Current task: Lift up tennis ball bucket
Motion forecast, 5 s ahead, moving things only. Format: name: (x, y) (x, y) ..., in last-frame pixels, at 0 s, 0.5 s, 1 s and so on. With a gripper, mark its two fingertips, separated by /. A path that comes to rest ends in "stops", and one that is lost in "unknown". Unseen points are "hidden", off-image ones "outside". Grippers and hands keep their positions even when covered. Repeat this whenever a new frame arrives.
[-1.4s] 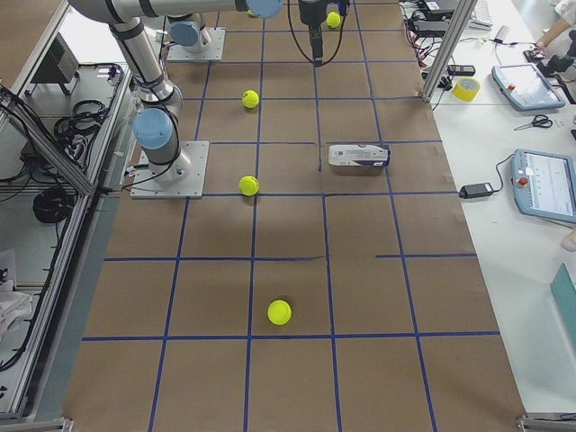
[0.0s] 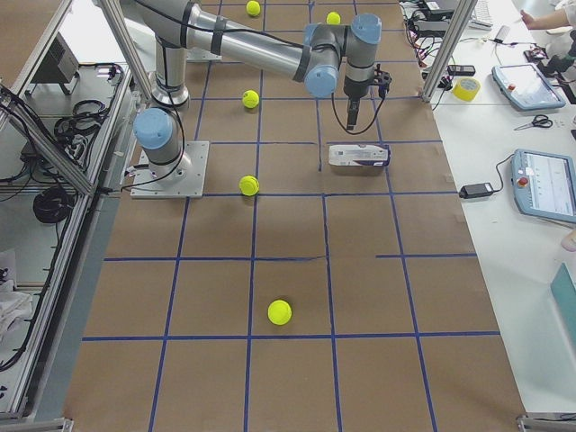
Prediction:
white tennis ball can: (358, 156) (358, 156) (358, 156) (358, 155) (360, 154) (359, 141) (357, 121) (354, 101) (348, 89) (343, 78) (341, 77)
robot's right gripper: (350, 111)/(349, 129) (358, 135)/(356, 152) (355, 145)/(353, 163) (353, 149)/(351, 166) (353, 152)/(352, 165) (356, 148)/(357, 162) (351, 129)/(358, 142) (345, 104)/(358, 112) (339, 89)/(355, 91) (334, 82)/(350, 81) (330, 83)/(346, 82)

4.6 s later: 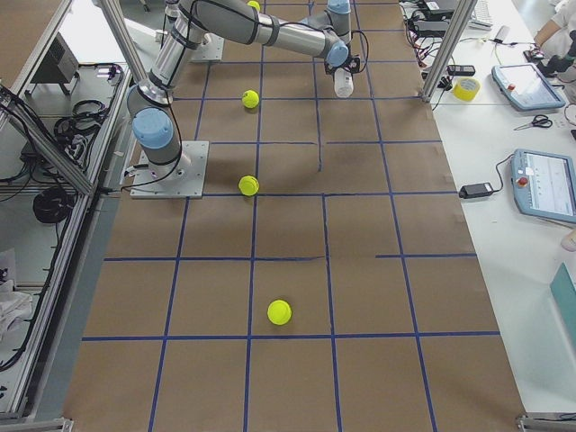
robot's left gripper: outside outside outside outside outside (315, 5)/(314, 12) (323, 22)/(324, 26) (331, 36)/(332, 37) (336, 47)/(337, 48) (338, 57)/(340, 56) (338, 62)/(341, 59)
robot's right gripper: (334, 82)/(349, 80) (330, 84)/(346, 82) (328, 81)/(348, 79) (337, 71)/(358, 70) (344, 56)/(365, 61) (329, 54)/(343, 67) (306, 50)/(308, 67) stops

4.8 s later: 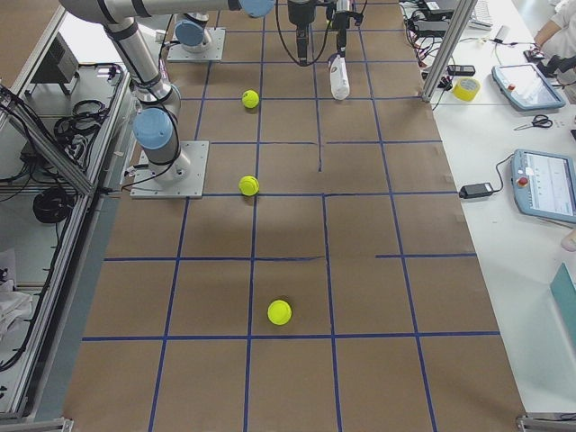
white tennis ball can: (339, 77) (340, 77) (340, 77) (348, 65) (353, 51) (352, 45) (349, 47) (345, 51) stops
robot's left gripper: (338, 61)/(341, 59) (337, 64)/(340, 61) (338, 65)/(340, 64) (347, 52)/(348, 52) (358, 34)/(358, 34) (354, 34)/(354, 34) (351, 40)/(351, 40) (349, 42)/(349, 44) (348, 31)/(349, 42) (344, 9)/(345, 21) outside

